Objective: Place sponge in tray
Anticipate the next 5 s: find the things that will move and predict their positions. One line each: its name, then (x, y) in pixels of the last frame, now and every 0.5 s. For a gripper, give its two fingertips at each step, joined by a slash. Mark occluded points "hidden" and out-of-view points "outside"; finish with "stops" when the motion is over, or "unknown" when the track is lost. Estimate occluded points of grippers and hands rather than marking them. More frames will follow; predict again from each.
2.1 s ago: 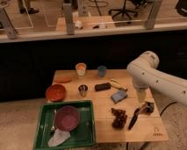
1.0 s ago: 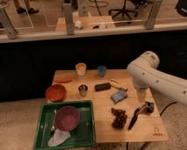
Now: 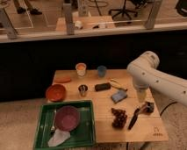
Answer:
robot's right gripper: (141, 102)/(135, 82) (141, 102)/(135, 82) (141, 102)/(135, 82) (141, 102)/(134, 83) (134, 106)/(126, 86) (132, 108)/(122, 88) (130, 105)/(120, 86) (127, 102)/(118, 85) (125, 103)/(115, 87) (124, 104)/(113, 89) (121, 103)/(113, 92)

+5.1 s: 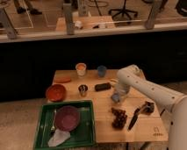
blue sponge: (119, 96) (120, 94) (119, 92) (117, 95) (117, 95) (113, 101) (104, 114) (98, 125) (94, 125) (89, 124) (85, 124)
robot's right gripper: (121, 103)/(113, 93) (118, 97)/(117, 96) (119, 92)/(118, 91) (117, 96)/(117, 95) (117, 96)/(116, 95) (114, 99)/(113, 98) (106, 116)/(105, 115) (98, 125)/(96, 125) (96, 124)/(94, 123) (87, 122)/(86, 121) (86, 123)/(85, 123)

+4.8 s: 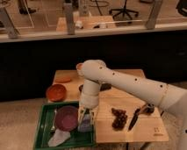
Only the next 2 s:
blue sponge: (86, 123) (85, 126) (85, 129) (85, 130) (85, 133)
robot's right gripper: (86, 123)/(84, 123) (86, 125)/(84, 125) (86, 130)/(83, 129) (93, 131)/(76, 130) (97, 131)/(73, 129)

